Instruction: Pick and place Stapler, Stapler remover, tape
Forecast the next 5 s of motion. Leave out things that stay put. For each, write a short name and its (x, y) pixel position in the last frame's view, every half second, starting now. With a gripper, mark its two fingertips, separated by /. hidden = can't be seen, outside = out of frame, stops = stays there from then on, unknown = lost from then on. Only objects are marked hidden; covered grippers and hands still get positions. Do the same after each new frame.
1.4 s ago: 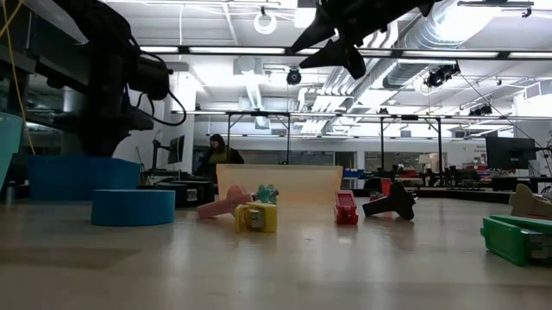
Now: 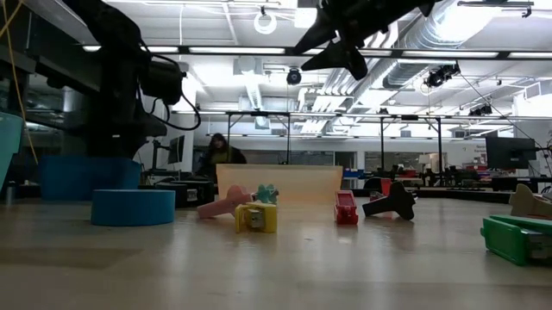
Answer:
pink tape roll: (532, 203) (532, 203) (532, 203) (532, 203) (532, 203) (532, 203) (532, 203) (487, 186) (430, 165) (396, 152) hidden
robot's left gripper: (109, 177)/(120, 177) (118, 161)/(130, 159) (149, 130)/(158, 125) (191, 80)/(194, 70) (191, 79)/(193, 70) (184, 87)/(186, 77) (184, 87)/(186, 77) (184, 87)/(186, 77) (183, 88)/(186, 78) (196, 63)/(196, 49) (224, 15)/outside
robot's right gripper: (293, 54)/(301, 68) (297, 51)/(304, 65) (346, 72)/(357, 83) (412, 105)/(429, 112) (454, 130)/(475, 130) (484, 154)/(505, 148) (518, 190)/(542, 182) (517, 214)/(539, 211) (477, 211)/(482, 211) (314, 82)/(316, 86) outside

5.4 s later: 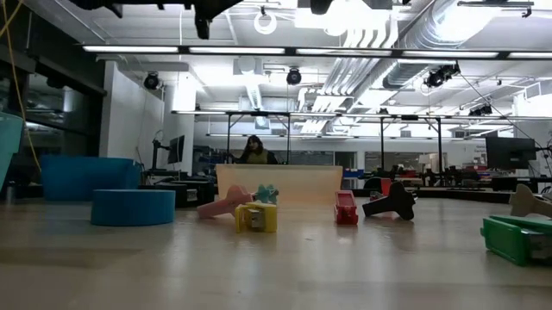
pink tape roll: hidden hidden (272, 0) (265, 0) (260, 0) (259, 1) (216, 54) (163, 121) (126, 156) hidden hidden
robot's left gripper: outside outside outside outside (261, 2)/outside outside (245, 41)/(245, 40) (160, 125)/(160, 125) (115, 154)/(116, 155) (105, 167)/(106, 167) (96, 170)/(109, 173)
robot's right gripper: outside outside outside outside outside outside outside outside/(283, 17) (283, 11)/(286, 30) (286, 17)/(288, 36) (288, 24)/(291, 42)

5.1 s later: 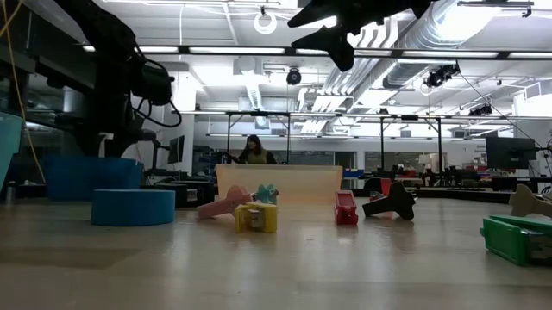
blue tape roll: (133, 208) (133, 208) (133, 208) (133, 208) (133, 208) (117, 207) (81, 158) (88, 131) (106, 134) (92, 142) (86, 145)
robot's left gripper: (94, 168)/(108, 171) (131, 130)/(144, 128) (124, 116)/(138, 111) (125, 130)/(138, 121) (125, 183)/(141, 173) (104, 212)/(115, 209) (76, 170)/(77, 170) (81, 125)/(82, 126) (100, 128)/(101, 129) (80, 136)/(82, 138) (72, 137)/(73, 138)
robot's right gripper: (289, 26)/(292, 44) (293, 34)/(296, 52) (297, 40)/(300, 58) (299, 42)/(302, 59) (311, 53)/(312, 70) (315, 58)/(317, 75) (316, 60)/(318, 76) stops

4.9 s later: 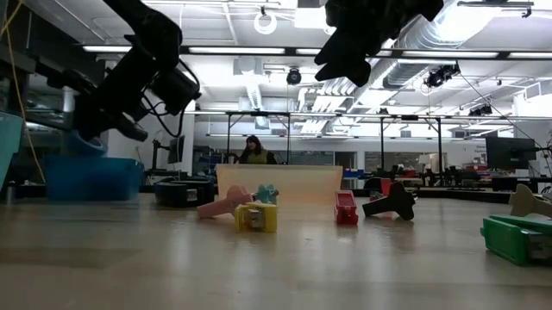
robot's left gripper: (74, 138)/(75, 140) (72, 136)/(75, 140) (69, 134)/(78, 144) (123, 130)/(134, 136) (172, 109)/(181, 110) (184, 110)/(186, 109) stops
robot's right gripper: (316, 63)/(316, 77) (316, 63)/(316, 77) (317, 64)/(317, 78) (322, 72)/(322, 85) (335, 84)/(335, 96) (345, 93)/(344, 103) (385, 121)/(375, 126) (408, 176)/(392, 170) (401, 195)/(386, 189) (391, 204)/(374, 198) (391, 208)/(374, 204)

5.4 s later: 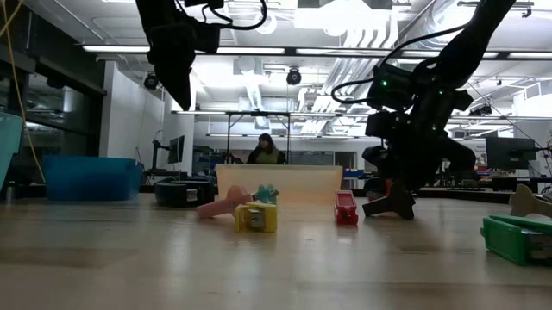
red staple remover: (394, 189) (362, 165) (329, 141) (318, 146) (321, 170) (322, 191) stops
robot's right gripper: (389, 208)/(380, 206) (359, 179)/(358, 181) (320, 137)/(322, 139) (302, 151)/(304, 152) (310, 179)/(314, 180) (313, 182)/(322, 183) (315, 146)/(325, 150) (338, 108)/(344, 116) (386, 107)/(402, 117) (494, 147)/(536, 150) outside

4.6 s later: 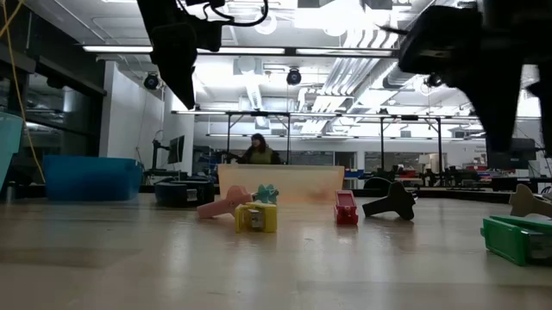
small red stapler: hidden hidden hidden hidden hidden hidden (496, 196) (374, 147) hidden hidden hidden
robot's left gripper: (191, 108)/(191, 106) (191, 108)/(191, 106) (191, 108)/(191, 106) (191, 108)/(191, 106) (191, 108)/(191, 106) (191, 108)/(191, 106) (191, 108)/(191, 106) (191, 108)/(191, 106) (193, 108)/(194, 105) (202, 105)/(206, 101) (200, 105)/(205, 101)
robot's right gripper: (508, 150)/outside outside outside outside outside outside (507, 199)/(518, 202) (348, 144)/(354, 149) (319, 139)/(322, 142) (311, 150)/(313, 151) (316, 173)/(319, 174)

